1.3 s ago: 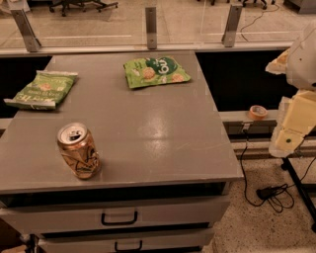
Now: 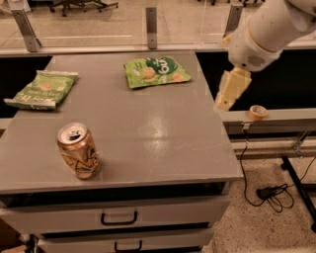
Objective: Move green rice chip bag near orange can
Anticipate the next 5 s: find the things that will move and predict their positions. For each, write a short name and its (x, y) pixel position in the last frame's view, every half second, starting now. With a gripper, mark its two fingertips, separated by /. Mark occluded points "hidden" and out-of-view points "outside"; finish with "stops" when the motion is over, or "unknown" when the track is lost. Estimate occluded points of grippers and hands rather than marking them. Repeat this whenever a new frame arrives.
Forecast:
green rice chip bag: (155, 72) (155, 72) (155, 72) (155, 72) (155, 72) (155, 72) (154, 72) (151, 72) (147, 72) (141, 72) (127, 74)
robot gripper: (219, 110)/(221, 43) (207, 96)/(216, 28) (198, 92)/(209, 27) (179, 91)/(195, 37) (162, 89)/(182, 47) (154, 85)/(174, 54) (155, 77)/(166, 59) (158, 75)/(164, 64) (157, 72)/(160, 68) (152, 68)/(154, 64) (139, 68)/(141, 64)

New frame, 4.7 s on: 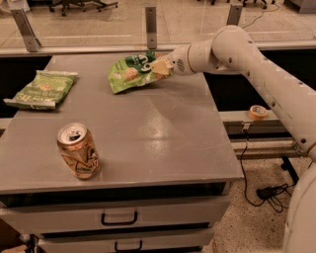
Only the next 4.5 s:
green rice chip bag: (139, 72) (118, 74) (90, 76) (91, 84) (92, 92) (94, 100) (98, 106) (101, 112) (103, 114) (102, 115)
robot gripper: (150, 66)/(153, 62) (130, 67)/(132, 64) (104, 67)/(106, 63) (105, 74)/(107, 70) (107, 81)/(108, 76) (109, 88)/(111, 83) (114, 95)/(115, 90) (118, 103)/(119, 97) (119, 111)/(125, 96) (131, 107)/(142, 80)

